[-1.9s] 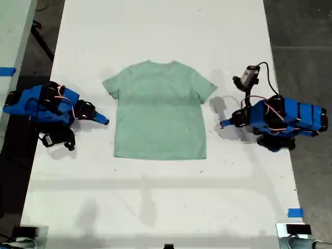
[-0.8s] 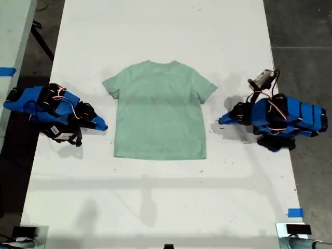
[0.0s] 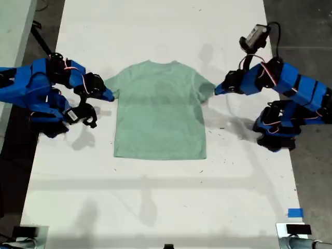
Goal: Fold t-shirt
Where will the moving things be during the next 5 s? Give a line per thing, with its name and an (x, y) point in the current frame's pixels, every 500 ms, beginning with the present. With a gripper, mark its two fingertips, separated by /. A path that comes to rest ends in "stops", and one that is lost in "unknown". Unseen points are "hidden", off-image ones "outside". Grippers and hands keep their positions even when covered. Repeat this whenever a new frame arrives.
mint green t-shirt: (160, 109) (160, 109) (160, 109) (160, 109) (164, 109) (169, 108) (165, 110) (163, 110) stops
robot's left gripper: (112, 100)/(112, 100) (110, 79)/(110, 79) (108, 78)/(109, 77) (109, 78)/(110, 78) (109, 79)/(110, 79) (109, 79)/(110, 79) (109, 79)/(110, 79) (108, 81)/(108, 81) (109, 82)/(112, 81) (110, 80)/(120, 81) (112, 77)/(125, 78)
robot's right gripper: (217, 92)/(217, 92) (222, 76)/(215, 75) (221, 76)/(209, 77) (222, 81)/(210, 83) (219, 84)/(217, 84) (223, 76)/(222, 76) (191, 72)/(190, 72) (170, 89)/(169, 89) (175, 77)/(167, 78) (203, 73)/(197, 74) (214, 86)/(209, 86)

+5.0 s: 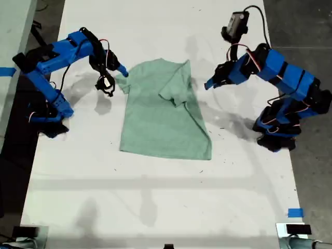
mint green t-shirt: (163, 110) (163, 110) (156, 106) (144, 99) (148, 102) (148, 102) (148, 102) (149, 102) (150, 102) (156, 104) (161, 106)
robot's left gripper: (112, 77)/(125, 78) (116, 82)/(126, 82) (112, 78)/(112, 78) (115, 63)/(116, 63) (152, 72)/(152, 72) (152, 75)/(163, 76) (130, 81)/(142, 85) (124, 109)/(134, 113) stops
robot's right gripper: (214, 86)/(209, 86) (215, 87)/(210, 87) (216, 88)/(211, 87) (218, 89)/(213, 89) (217, 93)/(212, 93) (218, 95)/(213, 95) (214, 101)/(206, 102) (201, 117)/(191, 120) (197, 127)/(193, 129) (198, 128)/(197, 128) (204, 124)/(203, 125)

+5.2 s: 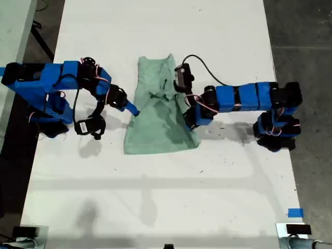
mint green t-shirt: (161, 107) (159, 107) (159, 107) (159, 107) (156, 108) stops
robot's left gripper: (125, 111)/(135, 115) (124, 111)/(134, 115) (123, 115)/(133, 119) (121, 131)/(132, 135) (124, 137)/(132, 140) (113, 129)/(114, 129) (129, 132)/(129, 132) (145, 141)/(147, 142) (142, 131)/(155, 137) (117, 141)/(129, 148) (128, 149)/(138, 154)
robot's right gripper: (191, 127)/(190, 128) (179, 138)/(179, 138) (186, 132)/(175, 137) (195, 120)/(185, 123) (198, 118)/(189, 122) (199, 120)/(191, 123) (200, 120)/(192, 123) (200, 120)/(192, 123) (201, 120)/(193, 123) (197, 132)/(189, 135) (190, 140)/(179, 145)

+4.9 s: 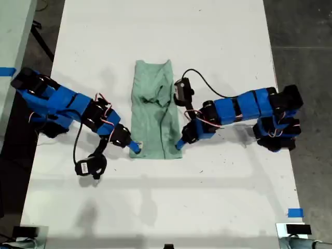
robot's left gripper: (126, 147)/(136, 152) (132, 153)/(142, 158) (134, 150)/(138, 152) (133, 152)/(133, 152) (125, 163)/(126, 164) (136, 129)/(137, 130) (144, 94)/(144, 94) (139, 75)/(151, 80) (118, 57)/(129, 59) (104, 99)/(105, 99) (105, 117)/(105, 117)
robot's right gripper: (192, 139)/(181, 144) (184, 144)/(174, 150) (177, 150)/(175, 151) (183, 149)/(182, 149) (180, 163)/(179, 163) (168, 124)/(167, 124) (171, 101)/(170, 101) (181, 90)/(170, 91) (222, 70)/(214, 69) (227, 108)/(226, 108) (184, 103)/(184, 103)

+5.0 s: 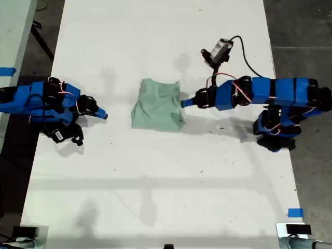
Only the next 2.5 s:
robot's right gripper: (184, 103)/(184, 103) (143, 94)/(143, 94) (143, 94)/(143, 94) (181, 88)/(181, 88) (223, 125)/(223, 125) (224, 126)/(223, 126)

